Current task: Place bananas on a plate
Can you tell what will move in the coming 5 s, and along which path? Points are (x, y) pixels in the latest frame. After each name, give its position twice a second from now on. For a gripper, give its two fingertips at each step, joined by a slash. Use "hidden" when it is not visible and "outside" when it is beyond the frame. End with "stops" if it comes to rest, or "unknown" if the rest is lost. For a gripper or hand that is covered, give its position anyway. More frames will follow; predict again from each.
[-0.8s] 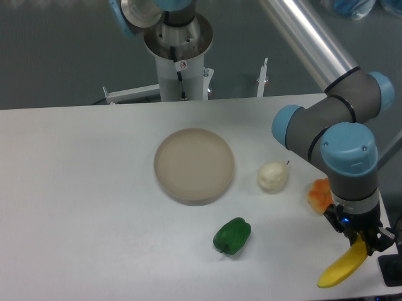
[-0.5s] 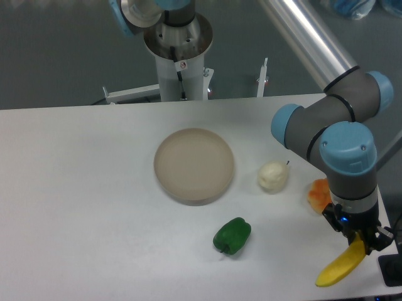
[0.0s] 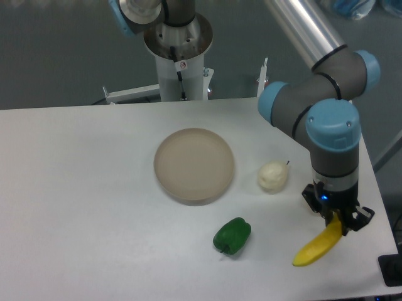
yellow banana: (325, 236) (280, 206) (241, 180) (214, 164) (203, 164) (199, 166) stops
gripper: (345, 232)/(336, 227) (287, 193)/(279, 189) (248, 175)/(241, 171) (223, 156)/(217, 153) (213, 159)/(206, 156) (209, 162)/(202, 158) (209, 164)/(202, 160) (209, 165)/(201, 160) (226, 171)/(197, 158) (265, 195)/(230, 183) (305, 219)/(266, 205)

